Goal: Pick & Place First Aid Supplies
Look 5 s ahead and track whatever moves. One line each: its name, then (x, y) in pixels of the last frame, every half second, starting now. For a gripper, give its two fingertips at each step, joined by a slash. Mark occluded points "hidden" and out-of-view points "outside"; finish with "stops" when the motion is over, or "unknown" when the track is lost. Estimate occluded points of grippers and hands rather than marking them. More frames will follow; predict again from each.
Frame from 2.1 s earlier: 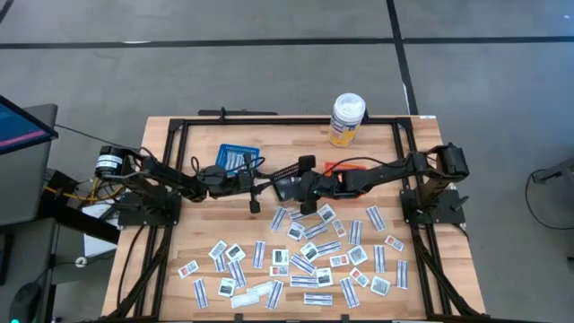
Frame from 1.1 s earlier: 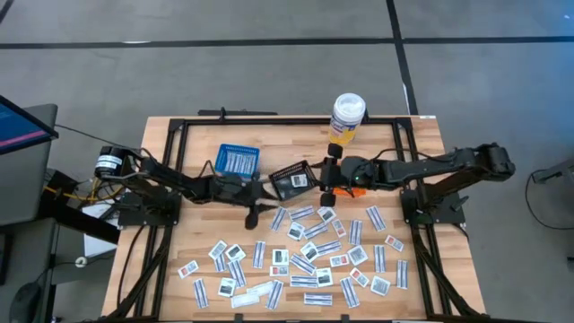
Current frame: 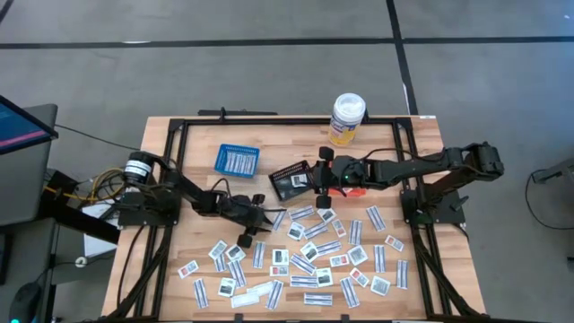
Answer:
blue-striped wrapped bandage: (278, 219) (278, 218) (278, 216) (248, 176) (240, 163) stops
robot's left gripper: (273, 226)/(271, 232) (272, 226)/(272, 226) (273, 223)/(273, 223) (245, 184)/(245, 185) (238, 171)/(238, 171) (240, 171)/(240, 172) (239, 171)/(239, 171) (242, 167)/(242, 170) (254, 183)/(254, 187) (242, 225)/(242, 232) (219, 243)/(221, 249)

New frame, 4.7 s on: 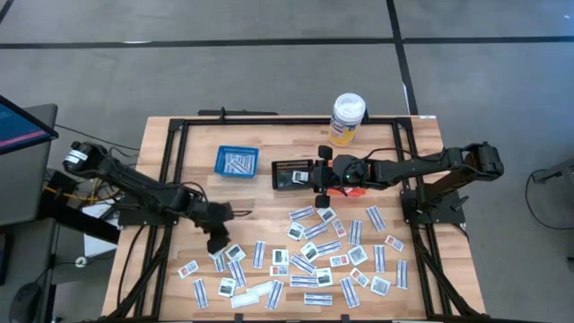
blue-striped wrapped bandage: (219, 259) (219, 259) (216, 259) hidden (220, 234) stops
small white sachet: (217, 249) (217, 249) (217, 249) hidden (232, 221) (231, 221) (231, 221) (232, 220) (241, 215) (268, 198) (275, 203)
small white sachet: (217, 249) (217, 249) (217, 249) hidden (232, 222) stops
robot's left gripper: (227, 236)/(229, 242) (218, 243)/(220, 249) (219, 244)/(219, 248) (233, 217)/(233, 217) (237, 220)/(238, 225) (235, 213)/(237, 221) (231, 214)/(234, 221) (232, 215)/(234, 220) (243, 213)/(244, 214) (268, 197)/(269, 198) (272, 207)/(272, 207)
robot's right gripper: (299, 180)/(299, 171) (299, 180)/(299, 172) (299, 180)/(299, 172) (299, 180)/(299, 172) (299, 180)/(299, 172) (299, 180)/(299, 172) (299, 180)/(299, 172) (299, 180)/(299, 172) (299, 180)/(299, 172) (290, 193)/(289, 185) (274, 203)/(273, 197)

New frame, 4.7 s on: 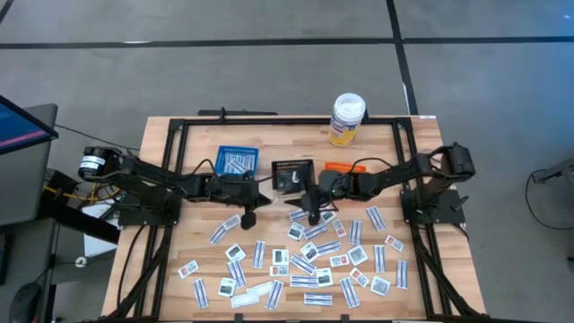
small white sachet: (273, 200) (276, 205) (279, 203) (281, 201) (280, 194) (279, 188) (281, 183) (281, 184) (280, 187) (283, 188) (286, 188)
robot's left gripper: (271, 203)/(272, 203) (273, 206)/(273, 207) (274, 205)/(274, 206) (277, 202)/(277, 202) (277, 202)/(277, 203) (275, 183)/(275, 189) stops
robot's right gripper: (283, 200)/(282, 193) (277, 205)/(275, 199) (284, 207)/(282, 200) (280, 206)/(278, 200) (281, 201)/(281, 200) (285, 182)/(285, 182) (288, 185)/(288, 185) (286, 184)/(286, 184) (285, 189)/(285, 189) (286, 192)/(286, 192) (287, 200)/(287, 200)

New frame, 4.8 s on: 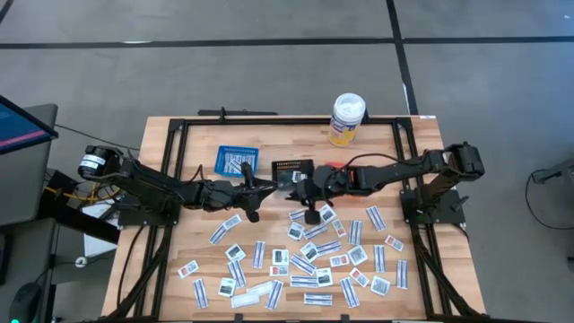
blue-striped wrapped bandage: (219, 233) (219, 233) (219, 233) (219, 233) (218, 233) (218, 232) (218, 232) (219, 231) (222, 227) (228, 224) hidden
small white sachet: (286, 188) hidden hidden hidden hidden hidden hidden (345, 186) stops
small white sachet: (232, 222) (232, 222) (232, 222) (232, 222) hidden hidden hidden hidden hidden (243, 213) (243, 211)
robot's left gripper: (276, 182)/(276, 188) (276, 182)/(276, 188) (276, 182)/(276, 188) (276, 182)/(277, 188) (279, 201)/(278, 208) (260, 222)/(259, 231) (232, 220)/(234, 229) (228, 219)/(229, 228) (231, 217)/(232, 220) (246, 210)/(247, 213) (242, 208)/(243, 213)
robot's right gripper: (286, 199)/(286, 199) (305, 175)/(305, 175) (350, 178)/(350, 178) (346, 187)/(348, 183) (318, 176)/(321, 171) (296, 186)/(297, 181) (298, 173)/(300, 167) (302, 170)/(304, 164) (296, 171)/(297, 166) (285, 180)/(286, 175) (272, 198)/(272, 193)

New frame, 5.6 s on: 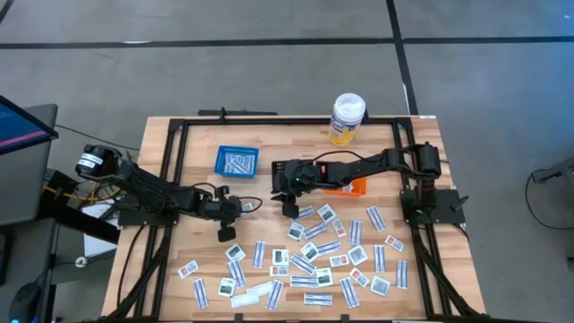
small white sachet: (244, 210) (247, 210) (250, 211) (251, 211) (253, 206) (256, 199) (259, 193) (261, 189) (261, 191) (264, 194) (267, 193)
robot's left gripper: (237, 216)/(237, 216) (244, 215)/(244, 215) (246, 207)/(247, 209) (246, 204)/(247, 211) (249, 208)/(249, 208) (258, 192)/(258, 192) (261, 189)/(261, 189) (262, 188)/(262, 188) (262, 184)/(264, 190) (268, 192)/(268, 201) (267, 193)/(267, 193)
robot's right gripper: (271, 199)/(271, 194) (271, 199)/(271, 194) (271, 199)/(271, 194) (271, 199)/(271, 194) (271, 199)/(271, 194) (268, 195)/(269, 191) (269, 187)/(270, 182) (268, 185)/(268, 184) (273, 189)/(273, 189) stops

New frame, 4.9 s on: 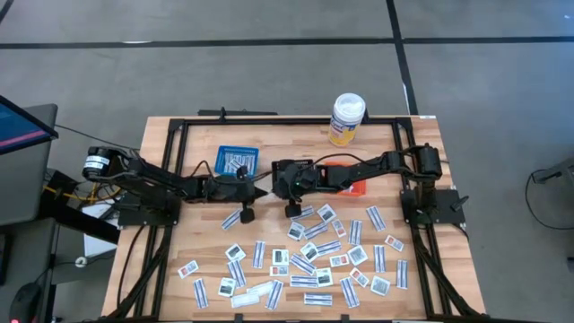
robot's right gripper: (272, 192)/(272, 192) (277, 190)/(277, 190) (274, 191)/(274, 191) (270, 193)/(270, 193) (272, 191)/(272, 191) (277, 187)/(277, 187) (329, 160)/(329, 160) (346, 174)/(346, 173) (330, 174)/(333, 169) (309, 206)/(309, 200) (310, 213)/(310, 207)

